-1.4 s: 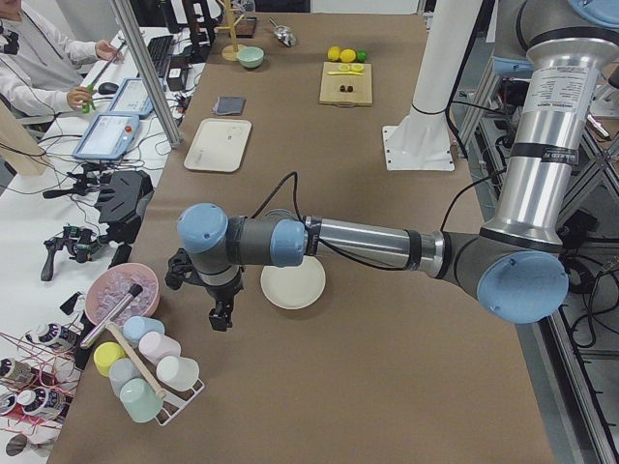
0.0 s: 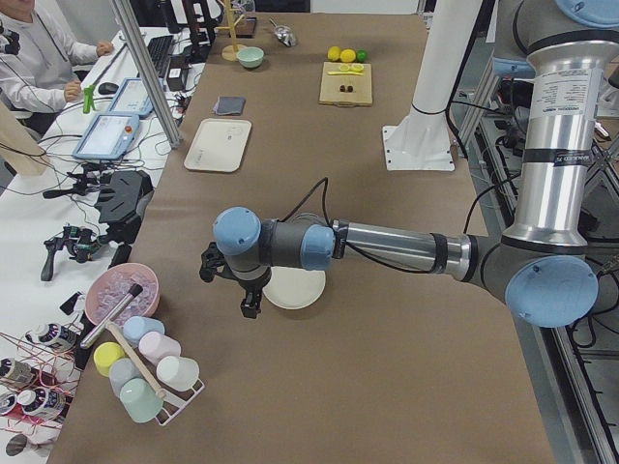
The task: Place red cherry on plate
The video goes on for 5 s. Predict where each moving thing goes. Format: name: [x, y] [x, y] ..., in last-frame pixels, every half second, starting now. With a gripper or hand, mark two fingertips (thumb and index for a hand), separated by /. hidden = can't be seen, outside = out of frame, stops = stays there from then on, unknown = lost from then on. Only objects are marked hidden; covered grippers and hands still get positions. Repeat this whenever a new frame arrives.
round cream plate: [293, 280] [293, 280] [293, 280] [293, 280] [293, 280] [293, 280] [293, 280] [293, 280] [294, 278] [296, 272] [298, 266]
hand on the right: [109, 46]/[113, 50] [79, 36]/[81, 36] [48, 26]/[48, 22] [31, 19]/[29, 13] [30, 17]/[28, 11] [30, 17]/[28, 11] [43, 30]/[42, 26] [65, 50]/[66, 52] [79, 64]/[82, 70] stops
robot's left gripper: [256, 312]/[266, 279] [261, 308]/[270, 275] [268, 316]/[278, 284] [269, 313]/[279, 283] [271, 319]/[281, 289] [273, 319]/[282, 290] [276, 321]/[286, 293] [278, 321]/[287, 296] [281, 315]/[286, 302] [287, 305]/[288, 301] [291, 295]/[291, 292]

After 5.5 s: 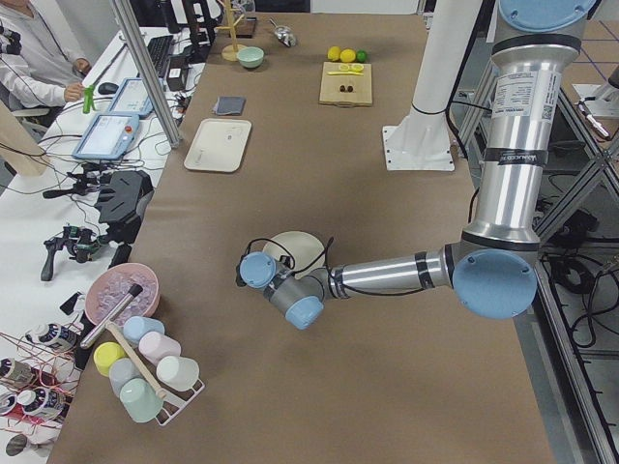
round cream plate: [293, 258] [283, 205] [273, 151] [285, 136] [306, 136] [326, 135] [324, 138] [310, 141] stops
robot's left gripper: [288, 282]/[288, 280] [268, 235]/[268, 233] [256, 173]/[257, 172] [285, 144]/[286, 143] [312, 145]/[312, 144] [331, 154]/[332, 153] [323, 151]/[323, 150] [310, 162]/[310, 161] [309, 168]/[309, 167] [303, 162]/[305, 145] [285, 172]/[287, 150]

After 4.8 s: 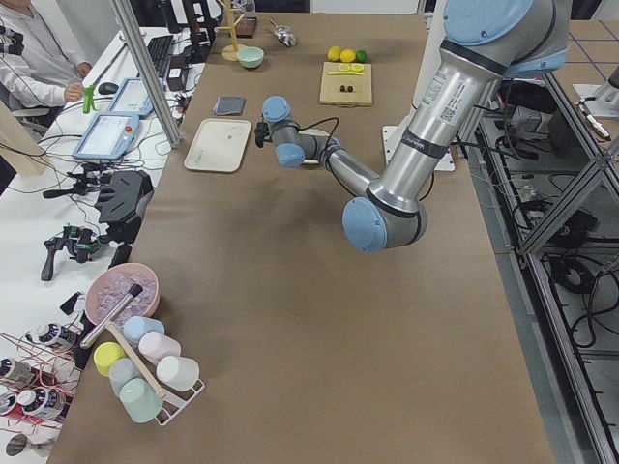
robot's left gripper: [292, 166]/[294, 145] [271, 200]/[273, 177] [265, 267]/[268, 242] [268, 300]/[272, 271] [273, 309]/[274, 276] [270, 319]/[268, 284] [259, 330]/[263, 293] [267, 314]/[271, 278] [272, 314]/[274, 278] [273, 316]/[275, 280] [276, 322]/[277, 285]
robot's right gripper: outside outside outside outside outside outside outside [336, 7]/[334, 1] [332, 20]/[330, 12] [334, 48]/[333, 39] [340, 79]/[338, 68]

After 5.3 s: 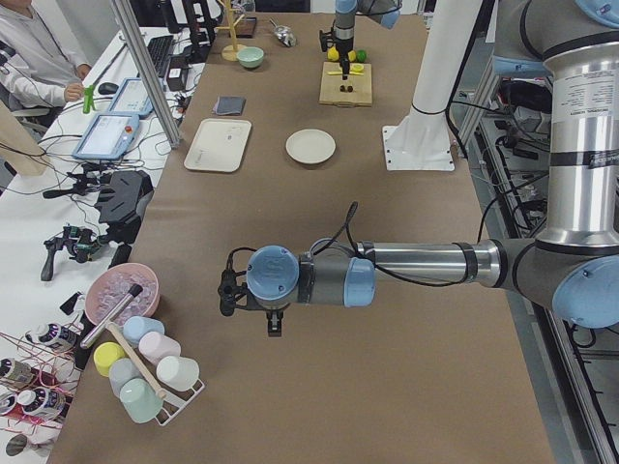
pair of dark red cherries: [346, 89] [346, 89] [346, 89] [346, 89] [346, 89] [345, 81] [343, 69] [342, 58] [333, 71] [325, 87] [319, 106]
robot's left gripper: [275, 323]/[276, 286] [275, 324]/[275, 286] [276, 325]/[276, 287] [277, 325]/[277, 287] [277, 324]/[277, 286] [276, 323]/[276, 284] [277, 322]/[277, 283] [286, 319]/[285, 280] [291, 314]/[290, 275] [292, 318]/[290, 280] [295, 326]/[292, 287]
robot's right gripper: [342, 84]/[340, 73] [341, 91]/[338, 80] [341, 95]/[339, 84] [342, 96]/[341, 90] [342, 96]/[341, 93] [342, 96]/[341, 94] [342, 85]/[341, 83] [337, 65]/[337, 63] [330, 66]/[330, 64] [317, 85]/[316, 82] [313, 116]/[313, 113]

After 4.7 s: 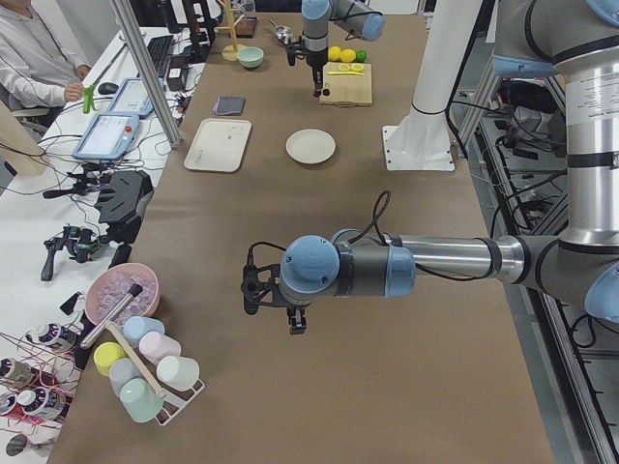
pair of dark red cherries: [321, 93] [318, 114] [315, 131] [314, 137] [313, 142] stops
robot's left gripper: [293, 321]/[290, 282] [298, 328]/[294, 289] [302, 333]/[297, 292] [303, 334]/[298, 294] [304, 336]/[298, 295] [305, 335]/[299, 295] [304, 335]/[299, 295] [304, 330]/[302, 292] [288, 325]/[287, 287] [281, 323]/[280, 284] [299, 345]/[299, 306]
robot's right gripper: [316, 97]/[315, 94] [311, 123]/[310, 120] [308, 136]/[308, 133] [307, 144]/[306, 141] [305, 149]/[304, 140] [310, 141]/[308, 126] [310, 100]/[308, 87] [293, 58]/[294, 45] [291, 31]/[292, 19] [295, 19]/[294, 9] [308, 17]/[306, 10]

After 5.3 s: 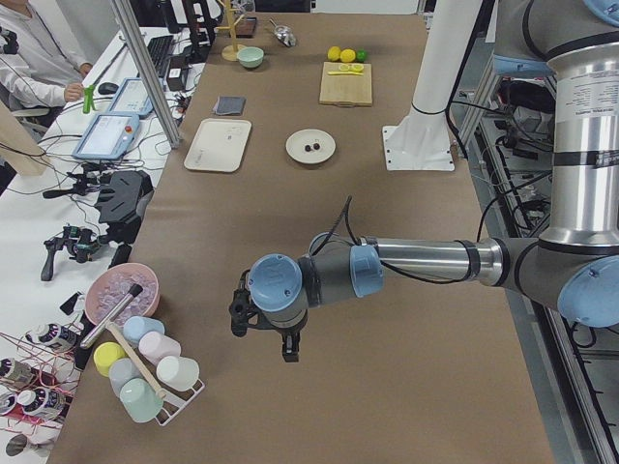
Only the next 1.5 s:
robot's left gripper: [295, 350]/[295, 311] [281, 345]/[280, 306] [280, 347]/[279, 308] [267, 353]/[265, 314]

